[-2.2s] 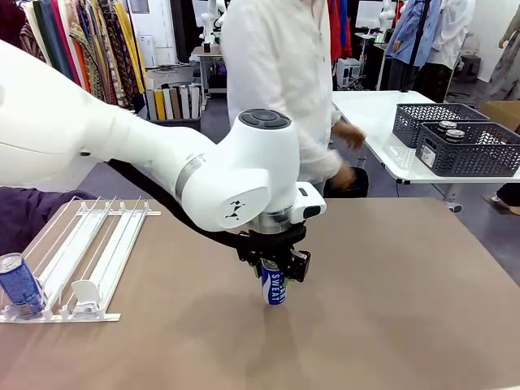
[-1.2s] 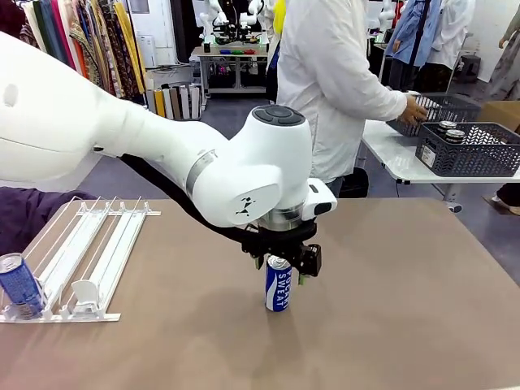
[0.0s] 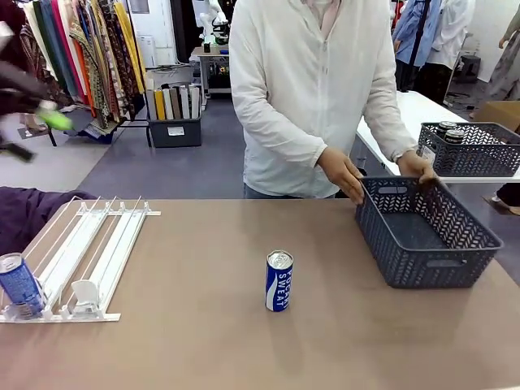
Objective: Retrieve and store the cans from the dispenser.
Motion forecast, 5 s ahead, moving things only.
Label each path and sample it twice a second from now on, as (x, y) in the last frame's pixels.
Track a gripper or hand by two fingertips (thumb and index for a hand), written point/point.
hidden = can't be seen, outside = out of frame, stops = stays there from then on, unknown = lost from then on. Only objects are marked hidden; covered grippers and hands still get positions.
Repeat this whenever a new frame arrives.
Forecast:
blue Pocari Sweat can: (279, 281) (279, 281) (279, 281) (279, 281) (279, 281) (279, 281) (280, 280) (313, 260) (425, 198) (424, 216) (425, 216)
dark gray plastic basket: (424, 231) (433, 241) stops
hand on the left: (362, 177)/(362, 200) (356, 180)/(357, 206) (253, 202)/(247, 213) (231, 209)/(224, 221) (234, 207)/(228, 219) (258, 209)/(245, 226) (291, 222)/(271, 245) (330, 245)/(320, 263) (439, 184)/(445, 198) (420, 192)/(427, 205) (351, 182)/(350, 195)
hand on the right: (422, 180)/(435, 182) (448, 172)/(463, 193) (335, 195)/(340, 203) (316, 198)/(321, 208) (320, 199)/(324, 209) (330, 199)/(335, 208) (339, 198)/(344, 206) (349, 197)/(353, 206) outside outside outside
robot's left gripper: (64, 129)/(35, 159) outside outside outside outside outside outside (23, 252)/outside (31, 274)/outside (33, 279)/outside (28, 281)/outside

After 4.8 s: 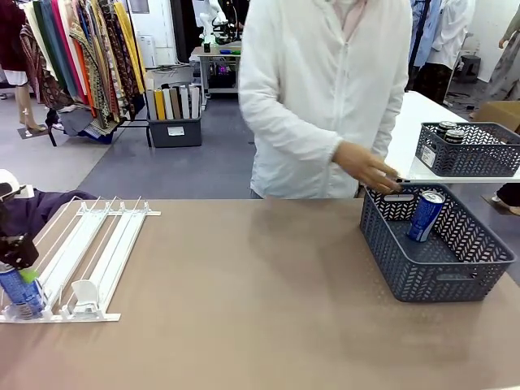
blue Pocari Sweat can: (21, 286) (20, 287) (16, 263) (10, 224) (27, 198) (133, 223) (239, 248) (271, 258) (271, 272) stops
hand on the left: (398, 175)/(400, 188) (280, 193)/(276, 205) (228, 201)/(222, 212) (220, 202)/(215, 213) (216, 203)/(210, 214) (223, 203)/(218, 214) (231, 203)/(225, 214) (241, 203)/(236, 214) outside outside outside
hand on the right: outside (314, 198)/(319, 208) (314, 198)/(319, 208) (313, 198)/(318, 207) (313, 197)/(319, 207) (318, 197)/(324, 206) (323, 196)/(329, 205) (333, 198)/(338, 206) (336, 199)/(341, 208) stops
robot's left gripper: (31, 281)/outside (27, 281)/outside (26, 271)/outside (22, 198)/outside (3, 186)/outside (47, 201)/(21, 199) (240, 237)/(219, 231) (283, 260)/(262, 249) (282, 275)/(262, 263) (287, 271)/(261, 256) (289, 225)/(253, 210)

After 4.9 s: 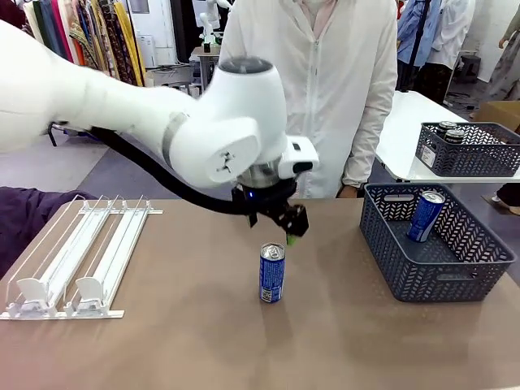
blue Pocari Sweat can: (272, 273) (272, 273) (328, 242) (384, 212) (395, 209) (394, 213) (394, 214) (394, 214) (394, 214) (394, 214) (388, 206)
dark gray plastic basket: (433, 241) (433, 241) (433, 241) (433, 241) (433, 241) (433, 241) (433, 241) (433, 241) (433, 241) (433, 241) (424, 228)
hand on the left: outside (288, 214)/(263, 227) (341, 205)/(331, 217) (393, 197)/(398, 207) (344, 196)/(345, 205) (269, 196)/(262, 206) (226, 201)/(220, 212) (222, 204)/(216, 215) (256, 199)/(250, 209) (353, 179)/(354, 204) (364, 177)/(365, 205)
hand on the right: (340, 200)/(344, 209) (343, 198)/(348, 207) (345, 199)/(349, 208) (347, 200)/(351, 209) (336, 199)/(341, 208) (323, 197)/(328, 207) (315, 197)/(321, 206) (316, 196)/(323, 206) (340, 192)/(348, 199) (439, 177)/(457, 193) (415, 180)/(434, 182)
robot's left gripper: (291, 239)/(256, 222) (227, 164)/(192, 165) (59, 146)/(43, 171) outside stops

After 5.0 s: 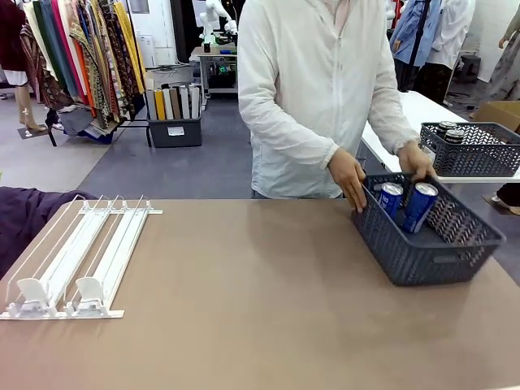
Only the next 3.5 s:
blue Pocari Sweat can: (419, 208) (441, 110) (421, 121) (410, 129) (434, 128) stops
blue Pocari Sweat can: (388, 206) (423, 116) (408, 119) (401, 122) (425, 121) stops
dark gray plastic basket: (424, 228) (463, 121) (435, 123) (418, 125) (440, 126) stops
hand on the left: (364, 177)/(365, 205) (422, 115)/(420, 129) (414, 120)/(414, 131) (409, 124)/(410, 132) (405, 132)/(404, 141) (324, 174)/(318, 185) (231, 201)/(226, 212) (208, 200)/(202, 209)
hand on the right: (415, 180)/(434, 182) (425, 91)/(439, 88) outside outside (396, 112)/(400, 113) (364, 156)/(371, 157) (322, 195)/(329, 204) (297, 196)/(302, 206)

